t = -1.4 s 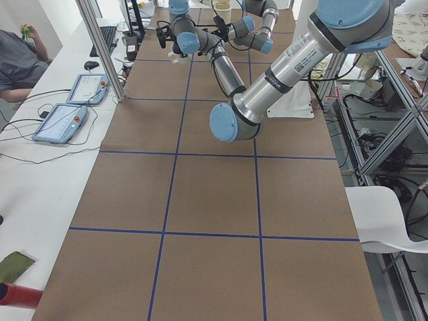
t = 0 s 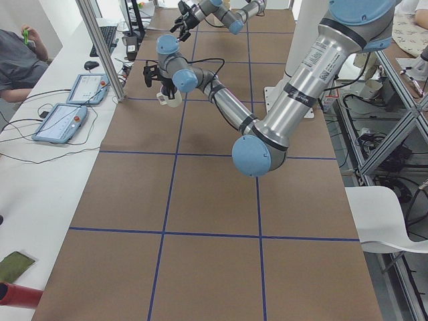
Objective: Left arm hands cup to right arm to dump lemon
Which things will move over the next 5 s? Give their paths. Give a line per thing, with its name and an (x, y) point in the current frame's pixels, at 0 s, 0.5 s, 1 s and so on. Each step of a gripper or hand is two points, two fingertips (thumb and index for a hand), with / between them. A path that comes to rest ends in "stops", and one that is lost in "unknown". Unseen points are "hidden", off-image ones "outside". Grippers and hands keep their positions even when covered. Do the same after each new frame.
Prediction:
white mug: (173, 98) (181, 132) (187, 161) (190, 174) (190, 177) (190, 178) hidden hidden hidden hidden hidden
small green item: (26, 37) (27, 38) (30, 39) (36, 42) (45, 48) (51, 53) (52, 56) stops
person's hand: (26, 31)/(22, 31) (28, 32)/(23, 32) (30, 33)/(26, 33) (36, 36)/(31, 36) (45, 42)/(40, 43) (51, 47)/(46, 48) (53, 49)/(47, 50) stops
robot's left gripper: (171, 98)/(171, 97) (178, 132)/(179, 131) (185, 163)/(185, 162) (186, 175)/(187, 174) (186, 178)/(187, 173) (177, 187)/(183, 170) (166, 212)/(177, 193) (177, 237)/(187, 214) (184, 246)/(193, 223) (187, 244)/(195, 220) (191, 238)/(198, 214)
robot's right gripper: (175, 42)/(171, 32) (175, 37)/(173, 28) (177, 27)/(176, 20) (179, 17)/(177, 10) (180, 15)/(178, 8) (178, 10)/(176, 4) (183, 5)/outside (197, 8)/(196, 2) (211, 11)/(210, 5) (218, 10)/(217, 4) (218, 10)/(216, 4)

